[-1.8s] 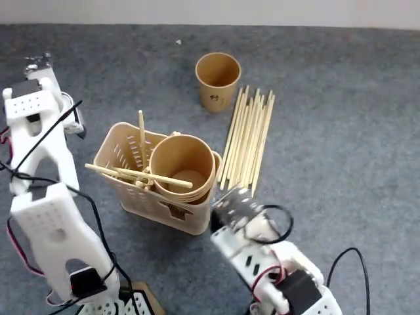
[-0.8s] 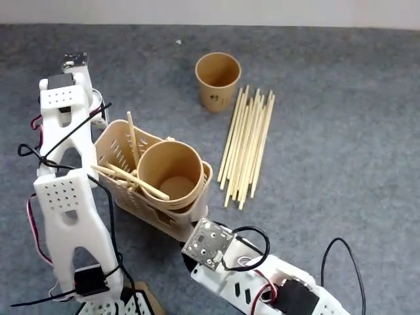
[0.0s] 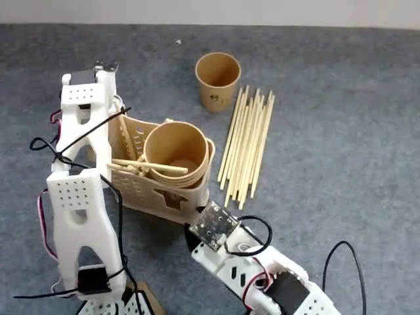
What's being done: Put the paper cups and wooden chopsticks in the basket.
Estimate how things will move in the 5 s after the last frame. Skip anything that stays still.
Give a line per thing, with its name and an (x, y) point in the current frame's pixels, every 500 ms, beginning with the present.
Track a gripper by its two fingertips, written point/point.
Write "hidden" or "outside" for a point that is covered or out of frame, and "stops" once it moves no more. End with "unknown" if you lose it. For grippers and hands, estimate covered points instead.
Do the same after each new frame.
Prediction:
beige plastic basket: (153, 169) (154, 167) (153, 163) (152, 158) (149, 150) (145, 146) (143, 144) (144, 144) (145, 149) (146, 155) (146, 156)
stack of brown paper cups: (177, 156) (178, 150) (178, 145) (177, 135) (172, 117) (166, 106) (164, 103) (165, 104) (160, 104) (155, 104) (152, 104)
bunch of wooden chopsticks: (134, 162) (136, 160) (137, 157) (136, 151) (134, 142) (134, 136) (134, 134) (135, 135) (143, 138) (151, 142) (151, 143)
left gripper: (114, 135)/(121, 133) (110, 137)/(116, 135) (86, 146)/(93, 143) (57, 160)/(63, 157) (33, 161)/(39, 158) (17, 143)/(24, 139) (33, 127)/(40, 123) (67, 118)/(73, 115) (86, 135)/(93, 132) (105, 153)/(112, 149) (78, 128)/(84, 124)
right gripper: (186, 224)/(199, 207) (200, 201)/(215, 188) (203, 192)/(219, 179) (207, 179)/(222, 168) (208, 153)/(222, 146) (203, 137)/(217, 129) (199, 140)/(215, 132) (199, 154)/(216, 144) (193, 146)/(209, 138) (186, 138)/(202, 131) (231, 119)/(249, 114)

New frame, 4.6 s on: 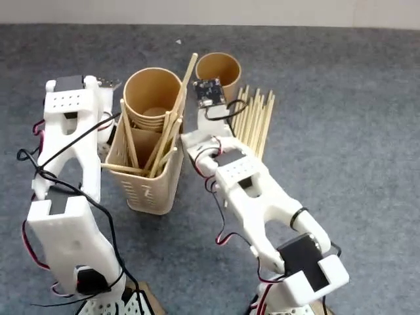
wooden chopstick: (259, 143) (259, 143) (259, 143) (259, 143) (259, 143) (259, 143) (259, 143) (260, 143) (266, 144) (287, 127) (243, 79)
wooden chopstick: (262, 146) (262, 146) (262, 146) (262, 146) (262, 146) (262, 146) (262, 146) (262, 146) (266, 146) (270, 150) (270, 152)
left gripper: (109, 156)/(115, 153) (70, 116)/(77, 112) (87, 122)/(93, 118) (90, 127)/(96, 123) (94, 132)/(99, 129) (95, 136)/(101, 133) (97, 138)/(102, 135) (98, 138)/(104, 135) stops
right gripper: (185, 136)/(201, 129) (243, 112)/(263, 108) (239, 108)/(256, 114) (227, 107)/(245, 110) (216, 105)/(234, 107) (232, 121)/(250, 120) (251, 139)/(268, 136) (253, 147)/(268, 145) (262, 149)/(270, 148) (284, 129)/(289, 129) (237, 85)/(245, 83)

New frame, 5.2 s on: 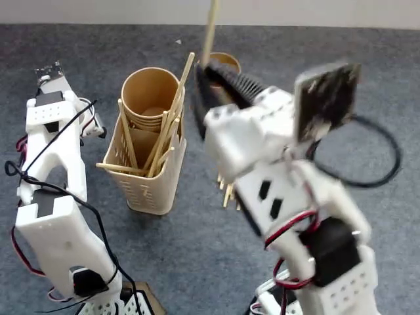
stack of brown paper cups: (152, 104) (152, 104) (152, 104) (152, 104) (152, 104) (152, 104) (152, 104) (152, 104) (152, 104) (153, 104) (161, 104)
wooden chopstick: (207, 56) (152, 85) (148, 97) (145, 105) (145, 105) (145, 105) (145, 105) (145, 105) (145, 105) (148, 107) (162, 115)
wooden chopstick: (255, 146) (255, 146) (255, 146) (255, 146) (256, 146) (245, 130) (216, 89) (184, 60) (140, 79) (109, 95) (132, 95)
wooden chopstick: (254, 141) (254, 141) (254, 141) (254, 141) (254, 141) (244, 124) (214, 80) (182, 48) (135, 67) (101, 82) (122, 81)
right gripper: (198, 64)/(208, 62) (153, 106)/(165, 100) (164, 105)/(194, 88) (239, 101)/(271, 92) (259, 142)/(276, 140) (240, 134)/(252, 132) (211, 91)/(222, 88) (180, 64)/(190, 59) (144, 96)/(153, 91) (118, 122)/(128, 117) (136, 123)/(146, 118)

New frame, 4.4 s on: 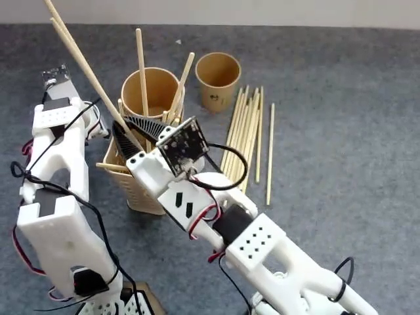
beige plastic basket: (146, 156) (151, 156) (156, 156) (150, 155) (144, 155) stops
stack of brown paper cups: (152, 104) (160, 104) (168, 105) (159, 104) (151, 102) stops
bunch of wooden chopsticks: (151, 143) (157, 144) (164, 145) (157, 143) (149, 141) (145, 137) (147, 141) stops
wooden chopstick: (145, 105) (159, 114) (173, 122) (169, 124) (157, 121) (150, 114) (157, 120) stops
wooden chopstick: (105, 95) (127, 95) (149, 95) (156, 86) (141, 75) (122, 76) (135, 82) (115, 96) (126, 125) (206, 217) (228, 259)
wooden chopstick: (97, 82) (118, 81) (138, 81) (146, 72) (138, 64) (118, 65) (129, 68) (107, 76) (114, 81) (157, 64) (146, 78)
left gripper: (106, 138)/(111, 135) (106, 138)/(111, 135) (106, 138)/(111, 135) (106, 138)/(111, 135) (106, 138)/(111, 135) (106, 138)/(111, 135) (97, 127)/(106, 124) (55, 67)/(82, 70) (40, 42)/(83, 44) outside outside
right gripper: (115, 122)/(124, 117) (133, 123)/(142, 118) (151, 124)/(160, 119) (153, 112)/(165, 108) (137, 90)/(148, 86) (118, 85)/(129, 82) (135, 100)/(145, 95) (119, 123)/(129, 117) (118, 126)/(129, 120) (151, 87)/(161, 84) (150, 108)/(160, 103)

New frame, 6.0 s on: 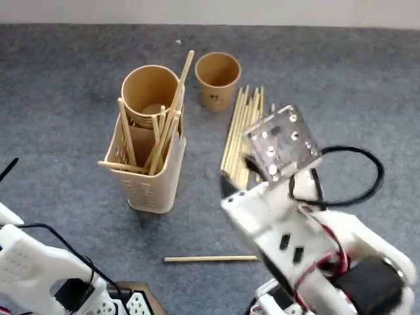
wooden chopstick: (270, 152) (270, 152) (270, 152) (268, 152) (260, 134) (232, 78) (180, 79) (145, 105) (145, 137) (155, 151) (155, 151)
wooden chopstick: (260, 135) (260, 135) (260, 134) (261, 134) (256, 113) (229, 53) (176, 46) (136, 64) (143, 116) (158, 146) (158, 146)
left gripper: outside outside (42, 164)/(49, 162) (26, 186)/(33, 182) (11, 197)/(17, 193) (6, 195)/(12, 192) (3, 196)/(9, 192) outside outside outside outside
right gripper: (222, 173)/(246, 156) (243, 158)/(263, 149) (259, 145)/(276, 143) (259, 143)/(270, 142) (255, 121)/(262, 120) (225, 69)/(235, 66) (171, 71)/(184, 68) (138, 104)/(149, 100) (138, 127)/(152, 119) (156, 122)/(175, 107) (211, 139)/(232, 130)

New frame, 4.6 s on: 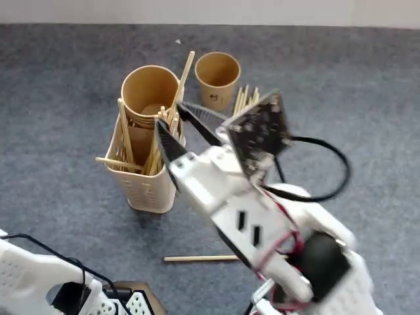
few wooden chopsticks: (249, 140) (249, 140) (249, 140) (255, 140) (259, 139) (261, 138) (263, 138) (265, 137) (250, 117) (199, 58) (146, 56)
wooden chopstick: (248, 155) (248, 155) (248, 155) (252, 152) (254, 152) (258, 149) (262, 144) (265, 143) (254, 153) (213, 186) (167, 208)
right gripper: (157, 119)/(178, 103) (220, 142)/(241, 134) (239, 154)/(259, 148) (244, 149)/(264, 144) (247, 147)/(266, 143) (251, 145)/(267, 142) (256, 142)/(268, 140) (261, 140)/(269, 138) (245, 120)/(254, 118) (192, 64)/(205, 60) (140, 65)/(154, 58)

